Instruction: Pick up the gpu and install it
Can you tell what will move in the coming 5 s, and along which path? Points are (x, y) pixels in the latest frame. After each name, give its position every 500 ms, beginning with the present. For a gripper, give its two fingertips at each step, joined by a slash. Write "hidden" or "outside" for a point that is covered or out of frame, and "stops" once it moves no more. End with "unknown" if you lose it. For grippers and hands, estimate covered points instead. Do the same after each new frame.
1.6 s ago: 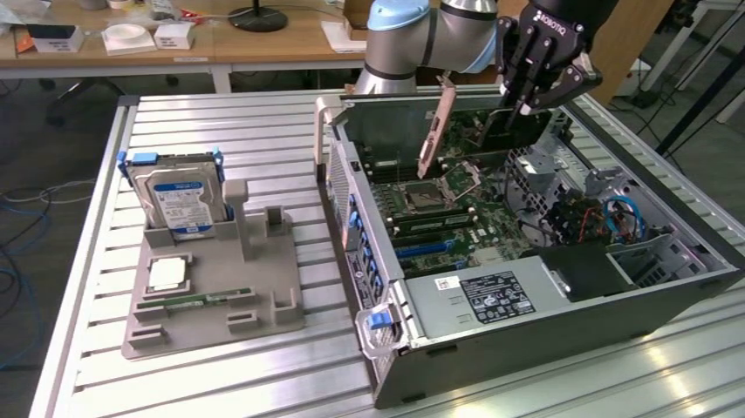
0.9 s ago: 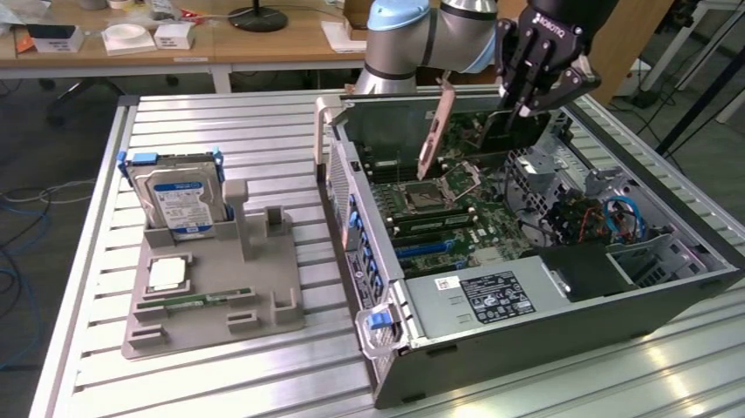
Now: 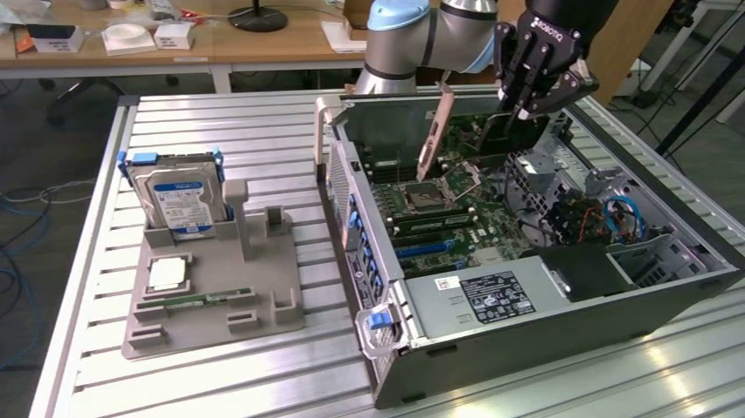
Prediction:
graphics card with metal bracket: (483, 135) (482, 137) (482, 139) (481, 141) (480, 143) (478, 145) (478, 147) (477, 148) stops
gripper: (501, 122)/(509, 131) (500, 124)/(508, 132) (500, 125)/(508, 134) (499, 127)/(507, 136) (498, 129)/(506, 138) (497, 131)/(505, 140) (497, 133)/(504, 141) (496, 135)/(504, 143) (495, 136)/(503, 145) stops

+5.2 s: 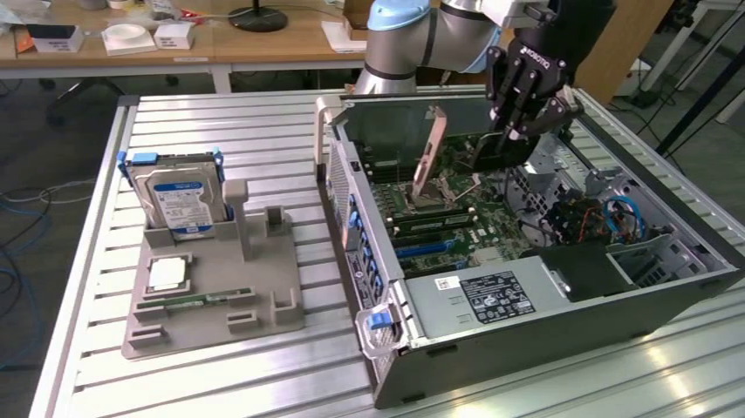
gripper: (493, 141)/(501, 149) (493, 143)/(500, 151) (492, 145)/(499, 153) (491, 147)/(499, 155) (490, 148)/(498, 157) (490, 150)/(497, 158) (489, 151)/(496, 160) stops

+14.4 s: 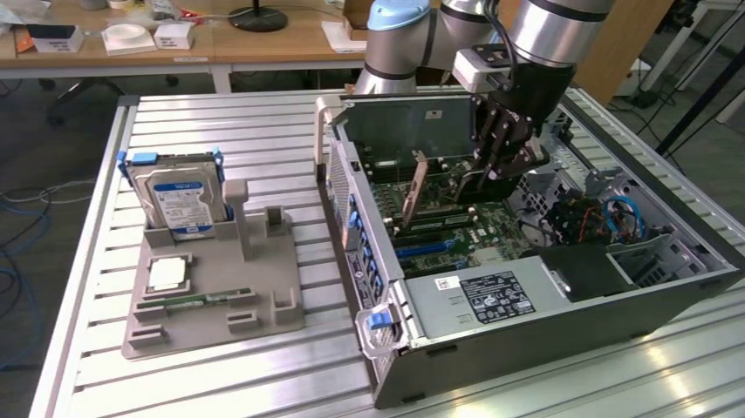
graphics card with metal bracket: (458, 189) (457, 190) (456, 190) (455, 190) (452, 193) (446, 196) (441, 200) (436, 205) (432, 210) stops
gripper: (478, 178)/(484, 186) (478, 178)/(484, 186) (478, 178)/(484, 186) (478, 179)/(484, 187) (475, 181)/(481, 190) (469, 185)/(475, 194) (461, 190)/(466, 198) (457, 195)/(462, 203) (454, 200)/(459, 208) (451, 204)/(456, 213) (450, 207)/(455, 216)

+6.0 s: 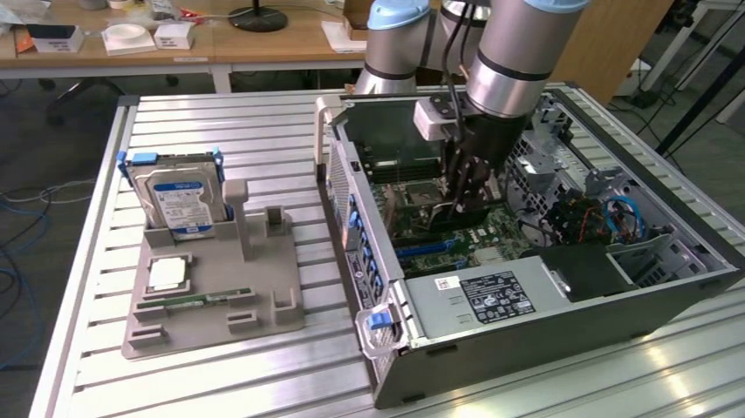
graphics card with metal bracket: (427, 219) (426, 221) (423, 223) (419, 224) (417, 225) (415, 226) (413, 228) (412, 230) stops
gripper: (449, 209)/(454, 218) (448, 210)/(453, 219) (445, 212)/(449, 221) (443, 214)/(447, 223) (440, 216)/(444, 224) (436, 217)/(441, 226) (435, 218)/(440, 227) stops

